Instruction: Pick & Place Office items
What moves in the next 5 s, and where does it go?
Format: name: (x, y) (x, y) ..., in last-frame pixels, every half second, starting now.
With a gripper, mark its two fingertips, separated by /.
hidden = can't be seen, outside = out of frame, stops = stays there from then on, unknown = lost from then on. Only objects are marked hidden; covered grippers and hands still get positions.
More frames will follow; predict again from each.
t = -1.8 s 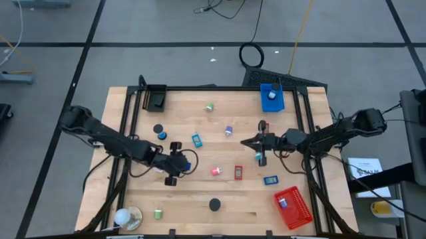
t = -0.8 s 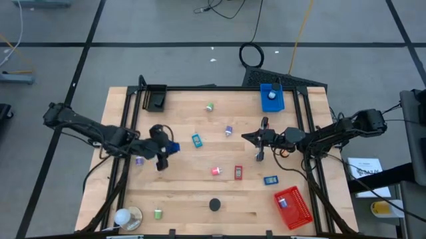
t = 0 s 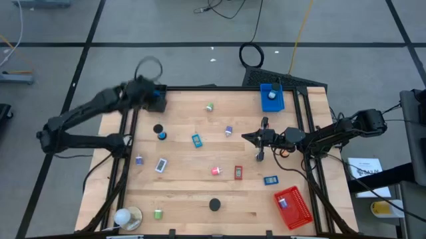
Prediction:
dark blue rectangular sharpener: (155, 95) (156, 92) (158, 91) (159, 92) hidden hidden hidden (160, 104) stops
robot's left gripper: (154, 91)/(160, 94) (156, 87)/(162, 89) (157, 85)/(163, 87) (159, 84)/(165, 85) (156, 93)/(162, 93) (156, 99)/(162, 99) (155, 100)/(164, 100) (157, 95)/(166, 97) (177, 109)/(178, 110) (185, 131)/(185, 132) (182, 136)/(182, 137)

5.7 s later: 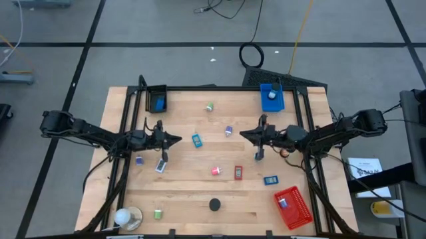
robot's right gripper: (239, 133)/(239, 133) (241, 129)/(241, 128) (255, 148)/(255, 148) (256, 153)/(260, 150) (256, 157)/(264, 152) (256, 160)/(261, 156) (256, 171)/(260, 167) (275, 194)/(279, 190) (291, 197)/(296, 194) stops

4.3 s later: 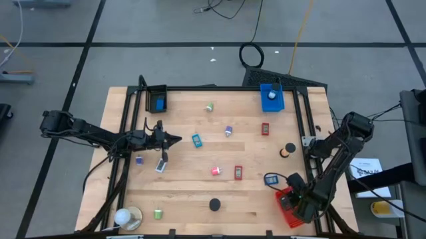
robot's left gripper: (182, 138)/(182, 139) (182, 138)/(182, 139) (182, 138)/(182, 139) (182, 138)/(182, 139) (182, 138)/(182, 139) (184, 139)/(184, 140) (186, 146)/(186, 147) (183, 156)/(183, 157) (180, 171)/(180, 172) (165, 170)/(165, 171) (162, 169)/(162, 170)
robot's right gripper: (292, 196)/(297, 193) (291, 198)/(298, 194) (288, 191)/(291, 189) (253, 177)/(253, 176) (234, 161)/(234, 161) (230, 143)/(230, 143) (230, 143)/(230, 143) (231, 146)/(231, 145) (232, 145)/(232, 145) (233, 140)/(233, 140) (233, 140)/(233, 140)

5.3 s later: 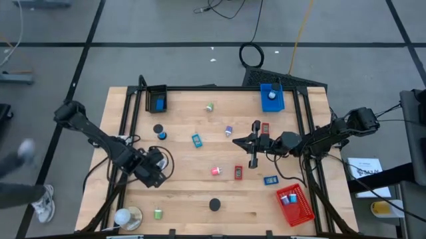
white rectangular sharpener: (161, 165) (161, 165) (161, 163) (161, 160) (161, 145) (160, 133) hidden hidden hidden hidden hidden
robot's left gripper: (158, 167)/(161, 171) (154, 164)/(163, 173) (154, 158)/(163, 166) (155, 159)/(162, 166) (155, 158)/(158, 162) (155, 126)/(160, 130) (158, 98)/(164, 100) (155, 95)/(161, 96) (149, 96)/(155, 96) (149, 97)/(154, 97) (151, 100)/(157, 100)

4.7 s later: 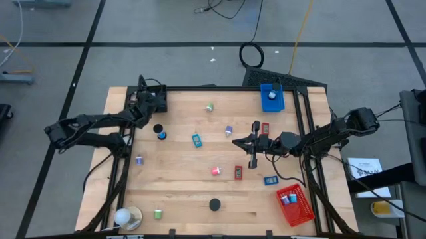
robot's left gripper: (150, 98)/(155, 98) (151, 100)/(157, 100) (148, 102)/(157, 103) (152, 103)/(160, 105) (166, 107)/(168, 108) (180, 118)/(180, 118) (183, 127)/(183, 127) (184, 132)/(184, 132) (184, 137)/(184, 138) (184, 143)/(184, 144) (180, 148)/(181, 151)
robot's right gripper: (232, 141)/(232, 141) (232, 141)/(232, 141) (232, 141)/(232, 141) (232, 141)/(232, 141) (232, 141)/(232, 141) (232, 141)/(232, 141) (232, 141)/(232, 141) (232, 141)/(232, 141) (232, 143)/(232, 143) (220, 146)/(220, 146) (220, 147)/(220, 147)

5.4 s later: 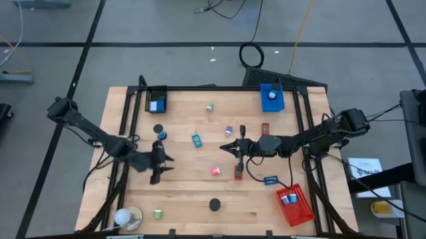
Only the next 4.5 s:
robot's left gripper: (175, 162)/(174, 170) (170, 185)/(168, 191) (178, 184)/(178, 188) (193, 179)/(193, 179) (197, 170)/(197, 170) stops
robot's right gripper: (220, 147)/(220, 147) (220, 147)/(220, 147) (220, 147)/(220, 147) (229, 137)/(229, 137) (239, 133)/(240, 132) (232, 123)/(237, 115) (232, 129)/(230, 120) (226, 132)/(223, 124) (224, 132)/(224, 124) (221, 134)/(221, 127)

